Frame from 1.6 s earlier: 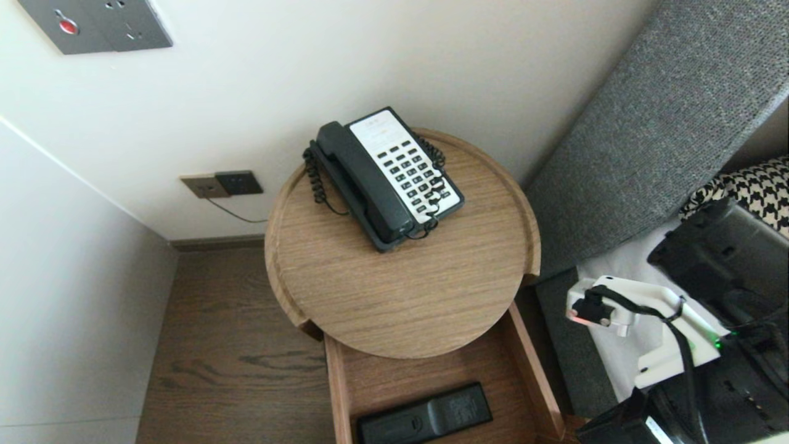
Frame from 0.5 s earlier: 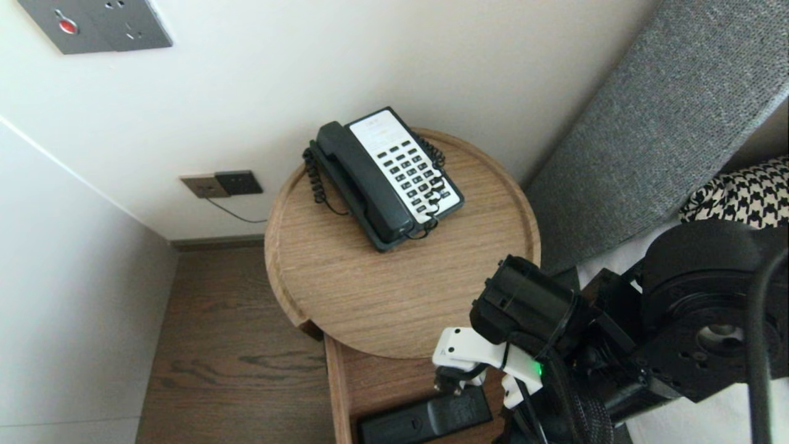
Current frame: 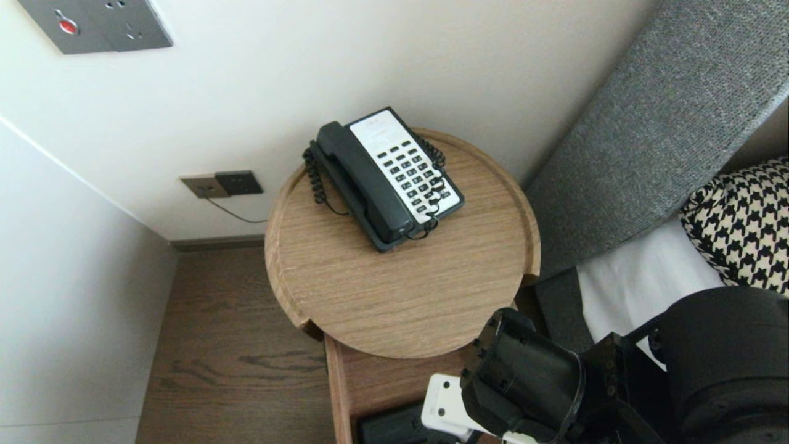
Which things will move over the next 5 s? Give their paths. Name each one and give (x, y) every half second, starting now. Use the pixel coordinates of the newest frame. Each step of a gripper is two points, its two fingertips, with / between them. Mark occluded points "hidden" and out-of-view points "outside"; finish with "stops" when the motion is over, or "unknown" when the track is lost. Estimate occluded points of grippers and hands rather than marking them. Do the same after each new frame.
robot's right gripper: outside/(505, 410) outside/(501, 404) outside/(476, 393) outside/(464, 390) outside/(461, 383) outside/(460, 382) outside/(456, 386) outside/(454, 387) outside/(454, 402) outside/(457, 406) (455, 432)/(459, 391)

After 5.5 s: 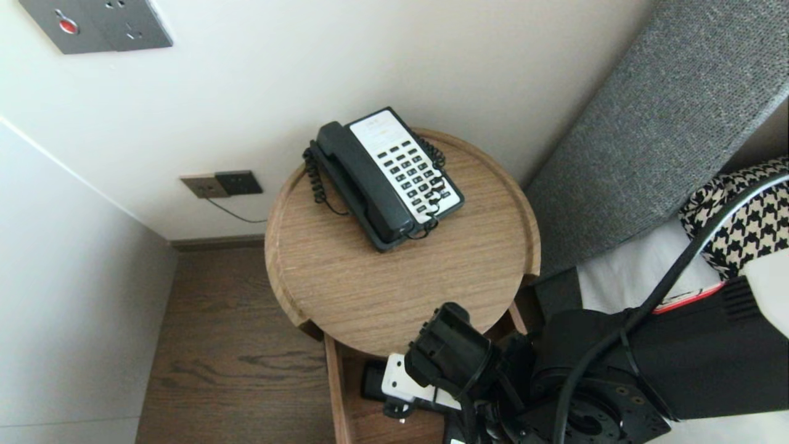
black remote control: (427, 392) (432, 384) (445, 392) (440, 397) (436, 397) (435, 392) (435, 391) (430, 387) (422, 381) stops
wooden drawer with curved front: (439, 397) (439, 397) (439, 397) (439, 397) (439, 397) (439, 397) (439, 397) (433, 392) (426, 384) stops
robot's right gripper: (452, 414)/(458, 375) (457, 405)/(464, 365) (474, 417)/(479, 377) (465, 424)/(469, 385) (463, 425)/(468, 387) (465, 435)/(472, 379) (461, 432)/(472, 362) (451, 423)/(466, 349) (430, 410)/(447, 339) (440, 421)/(455, 347) (452, 440)/(466, 360)

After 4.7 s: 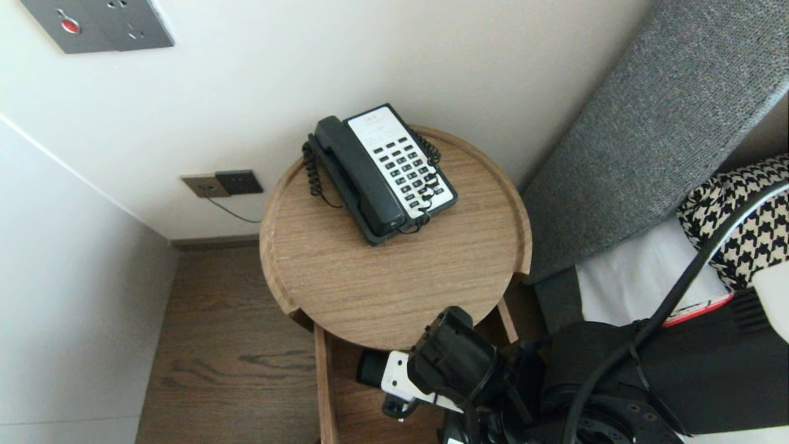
black remote control: (422, 382) (422, 382) (422, 382) (422, 382) (422, 382) (422, 382) (422, 382) (422, 382) (426, 379) (434, 376) (445, 382)
robot's right gripper: (444, 429)/(459, 352) (453, 441)/(467, 359) (447, 432)/(464, 350) (431, 426)/(451, 346) (417, 419)/(440, 344) (409, 416)/(432, 345) (411, 419)/(434, 348) (418, 402)/(430, 364) (425, 397)/(436, 363) (432, 391)/(444, 356) (447, 404)/(459, 365)

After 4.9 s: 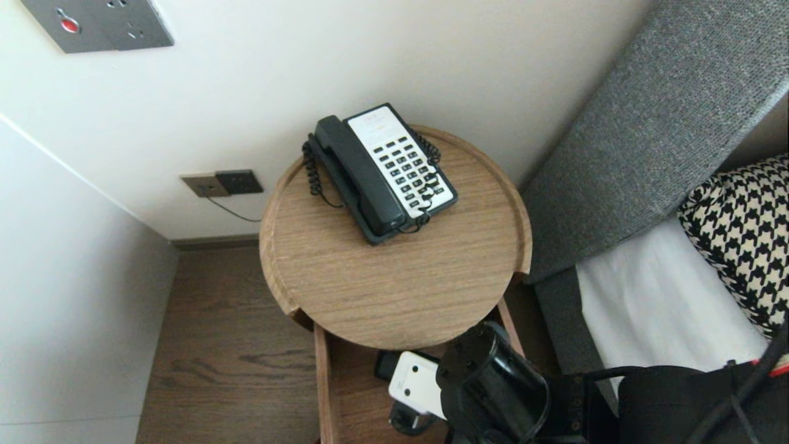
black remote control: (443, 381) (462, 388) (470, 415) (467, 419) (448, 386) (415, 339) (380, 289) (358, 281) (350, 284) stops
robot's right gripper: (445, 402)/(457, 364) (462, 408)/(475, 367) (470, 438)/(482, 393) outside/(481, 401) (447, 409)/(464, 363) (396, 336)/(416, 299) (370, 285)/(389, 254) (350, 277)/(370, 246) (341, 292)/(362, 260) (341, 301)/(363, 270) (341, 308)/(365, 271)

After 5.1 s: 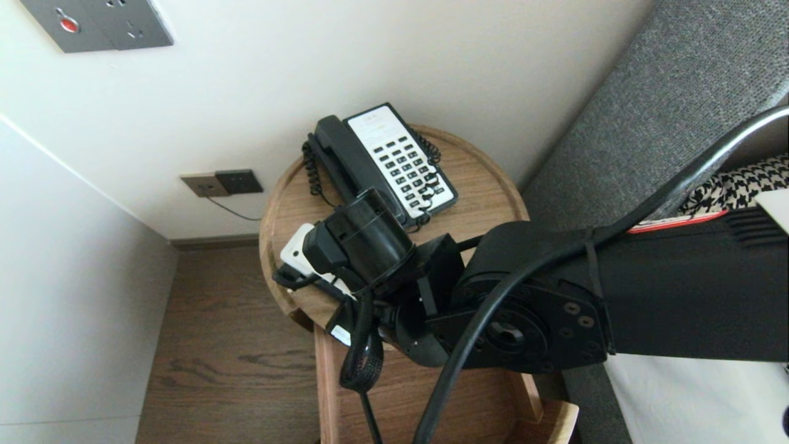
robot's right gripper: (340, 312)/(369, 269) (339, 304)/(382, 244) (396, 272)/(433, 226) (547, 263)/(550, 261) (710, 401)/(712, 399) outside outside outside outside outside outside

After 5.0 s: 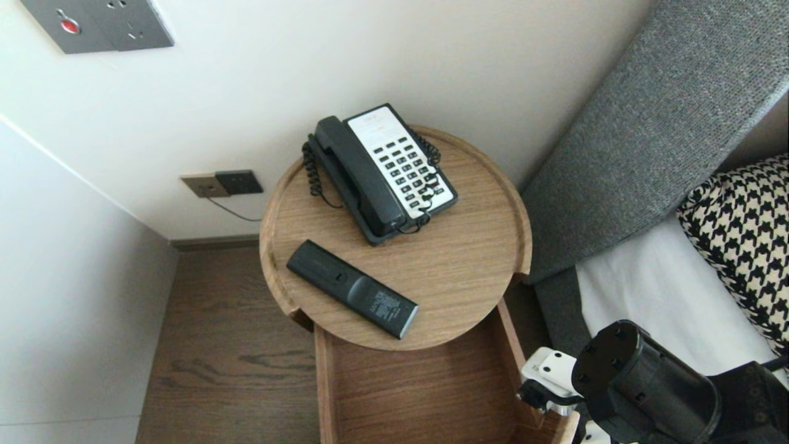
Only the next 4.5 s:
wooden drawer with curved front: (427, 385) (427, 385) (427, 385) (427, 385) (425, 380) (419, 352) (409, 310) (403, 284) (400, 271) (399, 269)
robot's right gripper: outside outside outside outside outside outside (469, 409)/(471, 407) (449, 379)/(450, 378) (446, 364)/(448, 362) (450, 361)/(451, 360)

